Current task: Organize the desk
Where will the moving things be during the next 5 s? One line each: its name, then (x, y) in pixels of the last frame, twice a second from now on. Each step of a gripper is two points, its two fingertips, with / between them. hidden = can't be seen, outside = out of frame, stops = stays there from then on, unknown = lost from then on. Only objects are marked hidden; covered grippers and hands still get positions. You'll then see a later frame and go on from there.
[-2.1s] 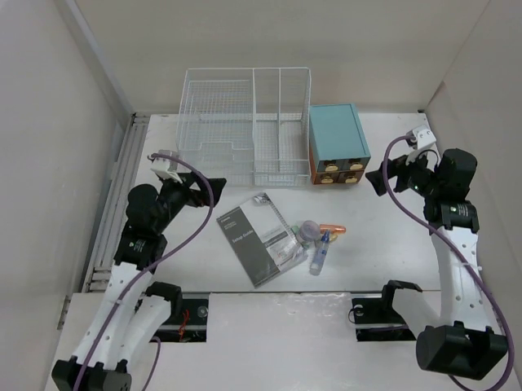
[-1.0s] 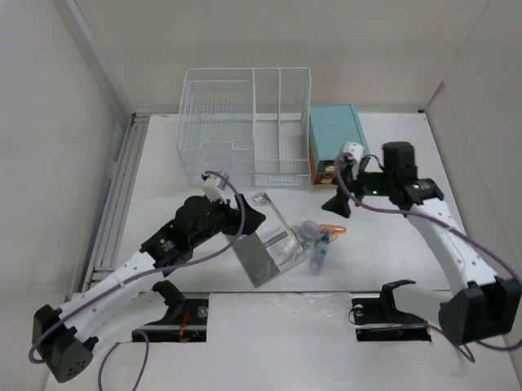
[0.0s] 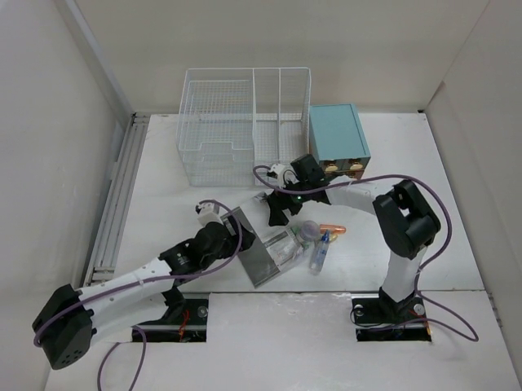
grey setup guide booklet in plastic sleeve: (261, 239) (261, 239) (262, 240) (270, 239) (272, 241) (273, 244) (275, 230) (277, 207) (278, 204) (276, 191) (280, 185)
green highlighter: (299, 237) (299, 237) (299, 237) hidden hidden hidden hidden hidden hidden hidden (280, 205)
robot's left gripper: (235, 242)/(253, 235) (242, 251)/(263, 246) (245, 251)/(266, 245) (232, 251)/(254, 244) (232, 255)/(254, 248) (247, 246)/(253, 245) (255, 239)/(257, 239) (270, 210)/(273, 212) (264, 211)/(266, 214) (250, 186)/(253, 189) (255, 182)/(257, 186)
robot's right gripper: (269, 224)/(280, 209) (267, 224)/(275, 213) (270, 219)/(271, 219) (278, 216)/(278, 215) (278, 218)/(278, 217) (281, 224)/(281, 223) (285, 220)/(284, 217) (287, 192)/(296, 163) (314, 168)/(328, 137) (328, 182)/(332, 142) (302, 200)/(294, 161)

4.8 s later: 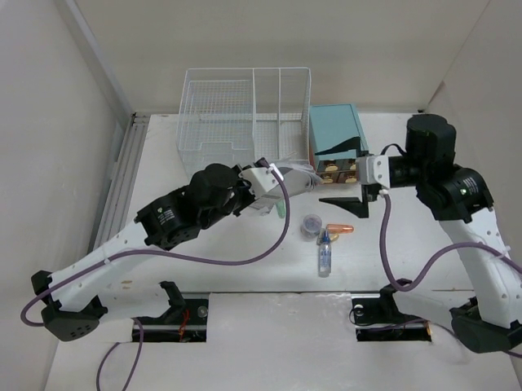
grey setup guide booklet in plastic sleeve: (280, 185) (281, 186) (279, 184) (279, 172) (290, 132) (303, 94) (307, 88) (301, 99) (296, 118) (295, 125) (295, 121)
robot's left gripper: (251, 182)/(254, 185) (260, 185)/(262, 189) (258, 184)/(260, 188) (253, 180)/(256, 184) (177, 144)/(211, 162) (169, 170)/(200, 184) (177, 177)/(207, 191) (180, 179)/(210, 193) (182, 178)/(211, 194) (185, 179)/(214, 195) (187, 180)/(217, 196)
robot's right gripper: (318, 195)/(315, 153) (290, 196)/(284, 157) (285, 184)/(284, 160) (283, 175)/(282, 173) (320, 121)/(321, 118) (326, 93)/(329, 92) (321, 86)/(323, 86) (311, 97)/(313, 97) (302, 114)/(304, 114) (296, 121)/(298, 121) (281, 106)/(303, 104)

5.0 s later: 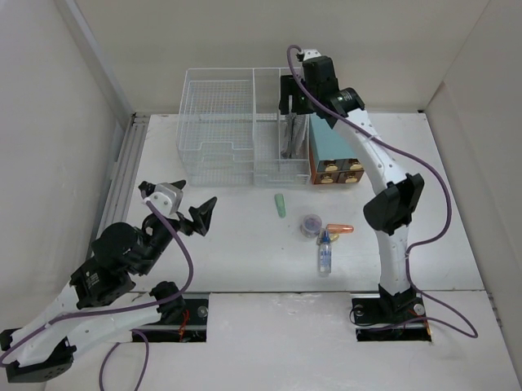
small translucent drawer with gold handle: (329, 160) (329, 160) (329, 160) (329, 160) (329, 161) (329, 162) (332, 174) stops
robot's left gripper: (187, 180)/(217, 196) (214, 190)/(222, 195) (256, 203)/(279, 212) (258, 211)/(279, 215) (259, 211)/(280, 214) (266, 213)/(286, 217) (307, 208)/(328, 219) (303, 214)/(325, 228) (297, 218)/(316, 230) (305, 221)/(318, 230) (305, 217)/(319, 227)
robot's right gripper: (281, 106)/(303, 104) (310, 113)/(310, 113) (338, 169)/(356, 165) (324, 178)/(336, 180) (321, 167)/(332, 170) (324, 170)/(333, 172) (329, 185)/(338, 186) (330, 189)/(339, 190) (330, 191)/(340, 191) (328, 194)/(344, 192) (336, 190)/(352, 185)

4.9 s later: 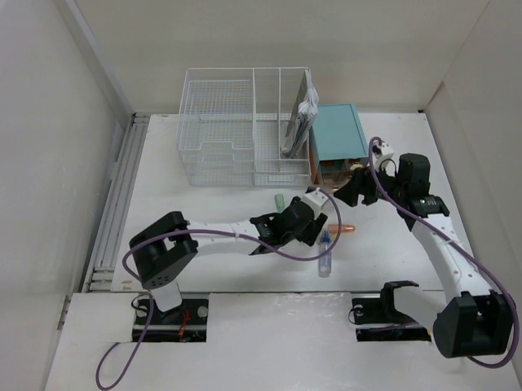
robot's left gripper: (304, 220)/(318, 230) (314, 182)/(330, 191) (319, 162)/(334, 171) (323, 159)/(337, 168) (324, 164)/(337, 173) (319, 155)/(343, 170) (328, 176)/(330, 177) (332, 197)/(340, 203) (331, 196)/(339, 201) (331, 190)/(339, 194) (329, 185)/(336, 189)
robot's right gripper: (334, 192)/(350, 187) (359, 174)/(377, 170) (371, 176)/(375, 175) (371, 176)/(376, 175) (369, 177)/(374, 176) (362, 180)/(367, 180) (366, 181)/(367, 180) (357, 174)/(372, 174) (353, 169)/(366, 171) (352, 164)/(362, 167) (352, 165)/(360, 168)

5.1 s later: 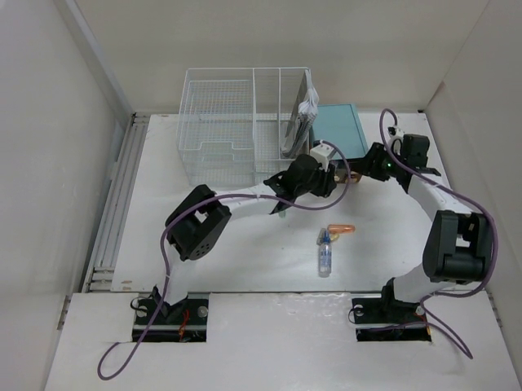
small translucent drawer with gold handle: (354, 165) (357, 175) stops
robot's left gripper: (327, 180)/(335, 184) (324, 172)/(332, 176) (322, 174)/(331, 178) (327, 192)/(342, 201) (279, 226)/(285, 227) (272, 229)/(283, 230) (264, 233)/(284, 238) (260, 237)/(284, 244) (266, 239)/(288, 246) (262, 241)/(283, 250) (261, 240)/(281, 249)
robot's right gripper: (353, 168)/(361, 171) (356, 185)/(365, 187) (352, 198)/(369, 200) (357, 199)/(371, 198) (339, 200)/(342, 198) (316, 216)/(322, 213) (347, 230)/(341, 217) (351, 232)/(340, 222) (336, 251)/(323, 245) (327, 258)/(313, 254) (334, 267)/(320, 263)

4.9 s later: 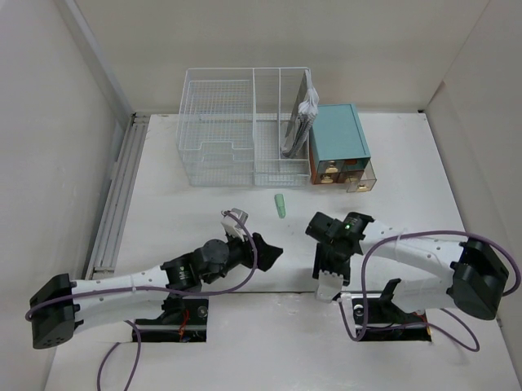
clear bottle with blue cap: hidden hidden hidden hidden (341, 156) (347, 168) (348, 169) (349, 168) (351, 170) (358, 175) (357, 174)
robot's right gripper: (333, 266)/(319, 262) (333, 269)/(319, 266) (325, 264)/(315, 262) (288, 229)/(281, 221) (325, 158)/(328, 148) (347, 175)/(347, 164) (344, 175)/(344, 165) (342, 175)/(340, 166) (347, 185)/(341, 159) (347, 173)/(347, 173) (347, 177)/(347, 177)

